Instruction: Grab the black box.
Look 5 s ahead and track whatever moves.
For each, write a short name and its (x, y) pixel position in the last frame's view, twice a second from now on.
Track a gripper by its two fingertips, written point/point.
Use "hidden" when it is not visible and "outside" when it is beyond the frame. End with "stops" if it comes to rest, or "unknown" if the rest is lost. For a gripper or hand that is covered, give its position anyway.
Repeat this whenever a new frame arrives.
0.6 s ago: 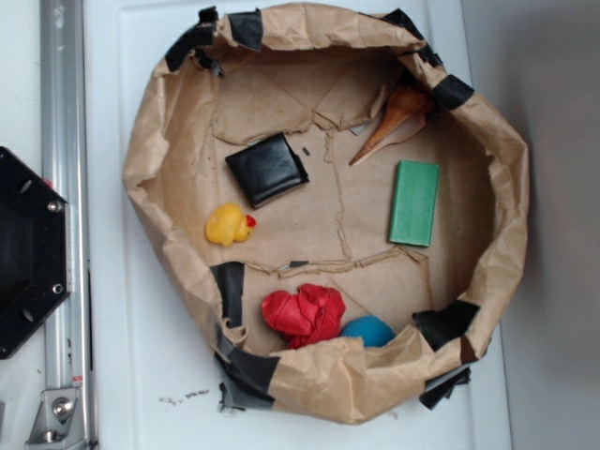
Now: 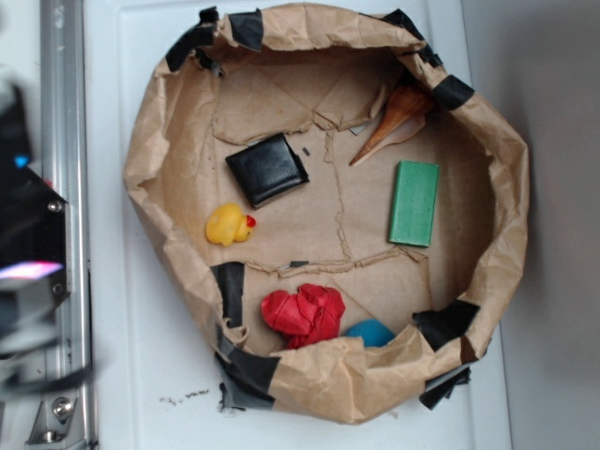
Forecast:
black box: (267, 170) (267, 170) (267, 170) (267, 170) (267, 170) (267, 170) (267, 170) (271, 170) (290, 172) (299, 171) hidden
crumpled red paper: (304, 316) (304, 316) (304, 316) (304, 316) (304, 316) (304, 316) (304, 316) (304, 316) (304, 316) (318, 292) (317, 292)
black robot gripper: outside outside outside (294, 201)/(272, 137) (290, 204)/(274, 140) (286, 205)/(273, 141) (281, 198)/(257, 141) (284, 195)/(261, 141) (307, 197)/(286, 143) (322, 197)/(298, 143) (306, 198)/(280, 143)

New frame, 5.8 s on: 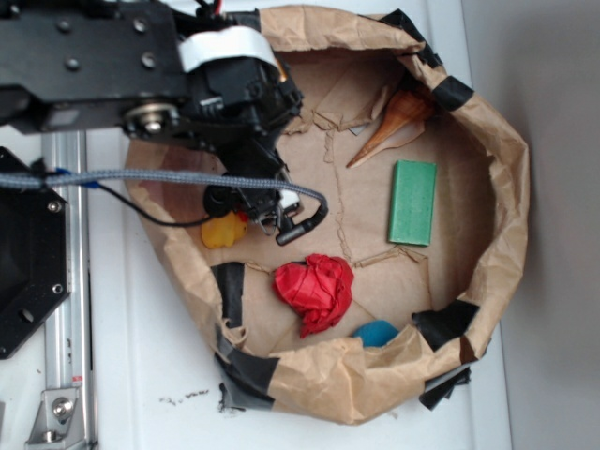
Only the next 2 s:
black robot gripper: (279, 199)/(253, 143) (276, 209)/(251, 150) (279, 216)/(256, 155) (286, 209)/(267, 149) (289, 197)/(275, 138)

